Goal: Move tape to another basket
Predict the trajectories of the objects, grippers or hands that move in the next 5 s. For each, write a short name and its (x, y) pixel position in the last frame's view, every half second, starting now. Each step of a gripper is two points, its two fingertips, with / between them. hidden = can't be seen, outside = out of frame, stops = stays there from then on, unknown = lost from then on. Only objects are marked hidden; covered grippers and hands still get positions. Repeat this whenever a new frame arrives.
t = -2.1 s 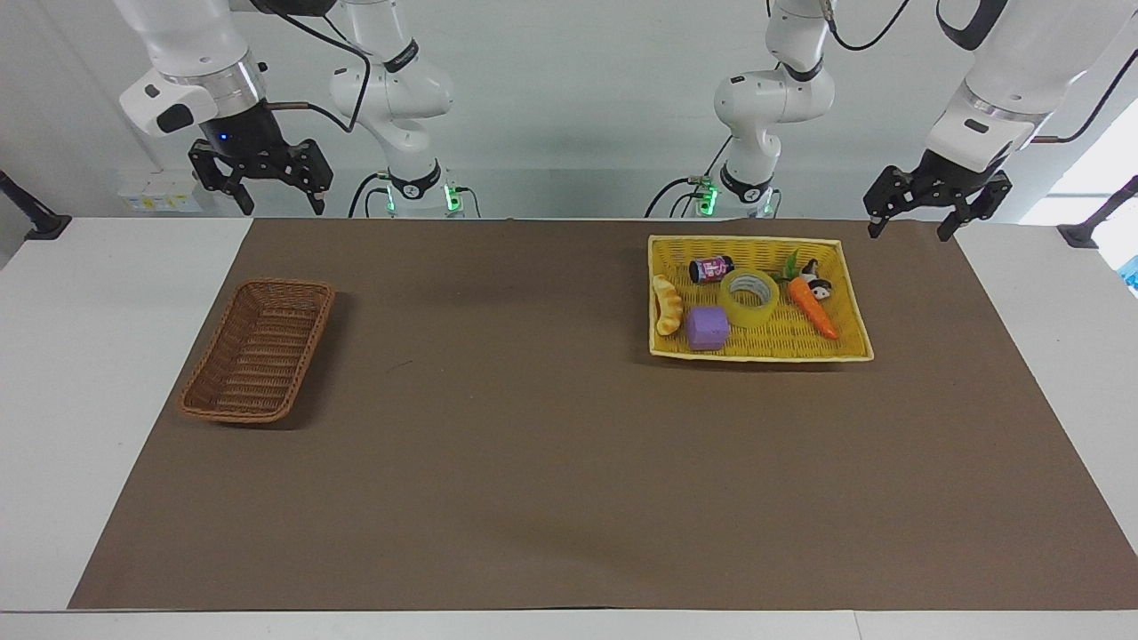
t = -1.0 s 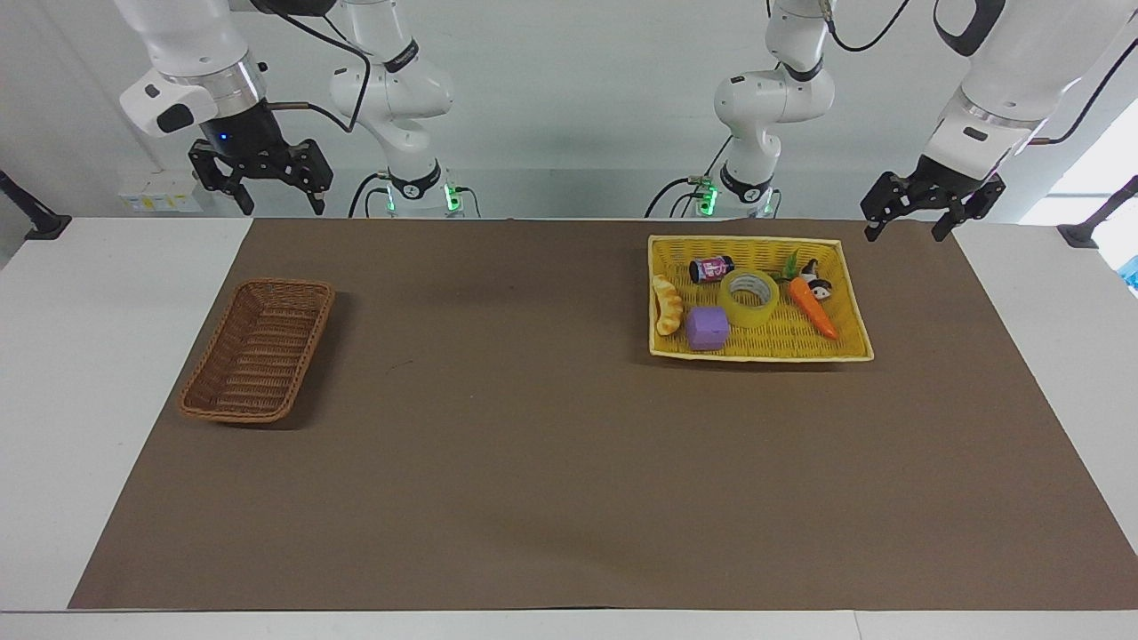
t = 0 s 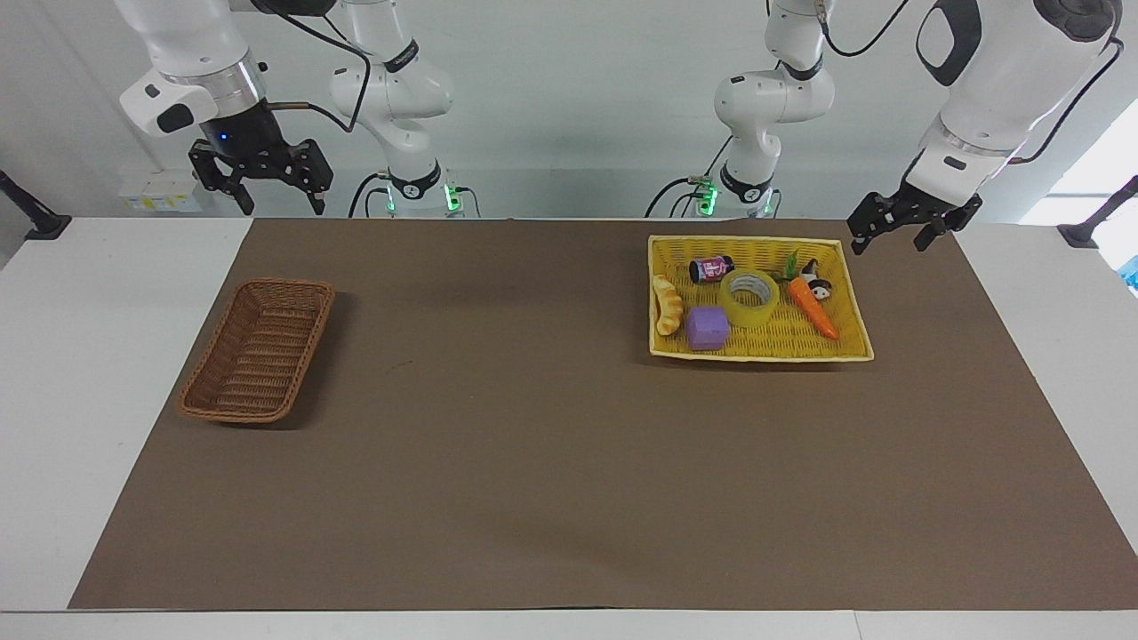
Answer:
yellow tape roll: (749, 297) (749, 297) (749, 297) (749, 297) (749, 297) (742, 295) (762, 292) (748, 285) (689, 277) (627, 269) (606, 264)
robot's left gripper: (860, 250)/(918, 246) (859, 250)/(917, 246) (842, 265)/(897, 261) (800, 285)/(845, 280) (756, 297)/(794, 290) (754, 295)/(764, 293) (781, 289)/(792, 287) (785, 283)/(796, 281) (691, 272)/(702, 271) (630, 267)/(640, 265) (625, 266)/(635, 264)
robot's right gripper: (252, 210)/(318, 210) (252, 210)/(318, 210) (252, 210)/(318, 210) (252, 210)/(318, 210) (253, 211)/(319, 210) (245, 211)/(311, 211) (256, 211)/(323, 211) (343, 219)/(406, 207) (424, 198)/(477, 179) (491, 207)/(534, 182) (502, 234)/(541, 206)

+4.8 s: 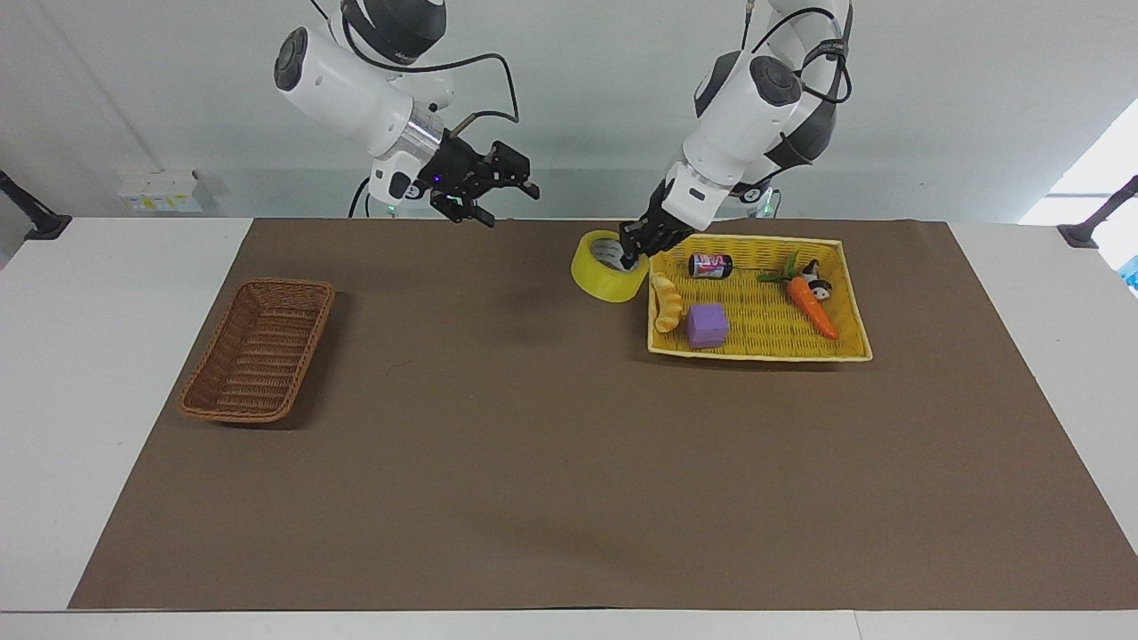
yellow tape roll: (608, 265) (601, 261) (578, 255) (573, 256) (573, 263) (538, 273) (484, 292) (373, 301) (284, 293) (261, 314) (265, 328)
robot's left gripper: (625, 266)/(635, 264) (618, 262)/(628, 261) (591, 249)/(601, 248) (589, 251)/(599, 251) (587, 253)/(600, 251) (595, 245)/(632, 242) (705, 287)/(744, 280) (812, 275)/(864, 275) (843, 257)/(902, 257) stops
robot's right gripper: (496, 222)/(537, 196) (539, 268)/(576, 242) (552, 268)/(586, 242) (553, 268)/(578, 249) (556, 268)/(576, 252) (545, 278)/(546, 277) (485, 301)/(485, 301) (365, 320)/(365, 320) (257, 299)/(257, 299) (249, 331)/(249, 331) (250, 339)/(250, 339)

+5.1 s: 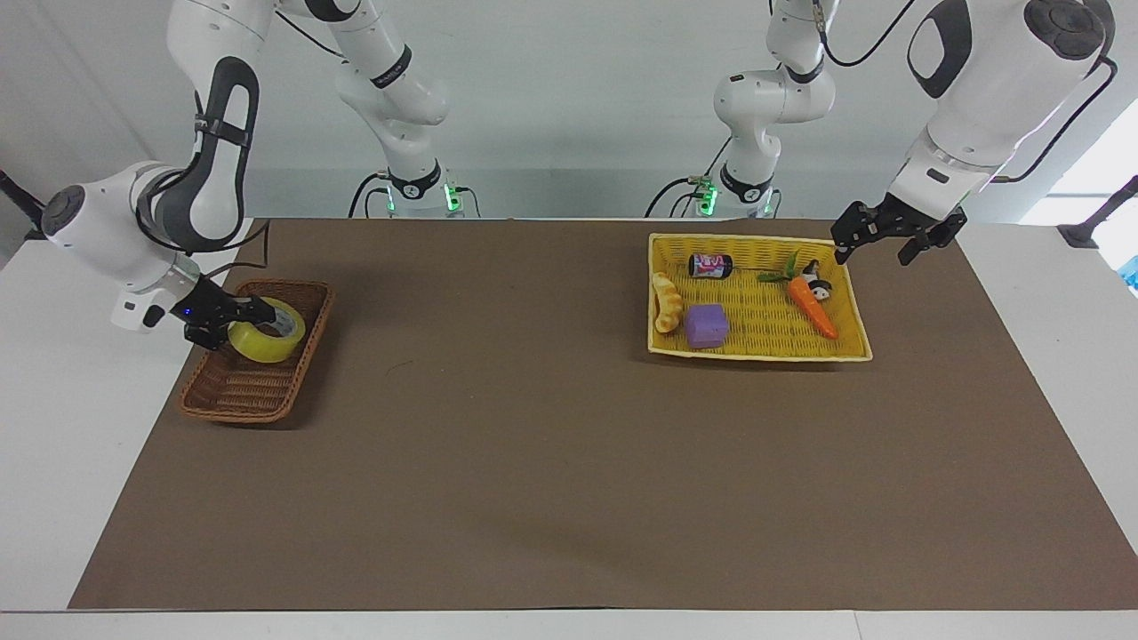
yellow tape roll: (267, 331) (263, 348) stops
robot's right gripper: (254, 342)/(254, 342) (227, 358)/(256, 346) (169, 390)/(229, 372) (170, 380)/(237, 363) (243, 318)/(310, 309) (304, 276)/(369, 275) (258, 202)/(327, 207) (262, 177)/(328, 183) (260, 185)/(326, 190) (257, 188)/(322, 194) (244, 178)/(309, 181)

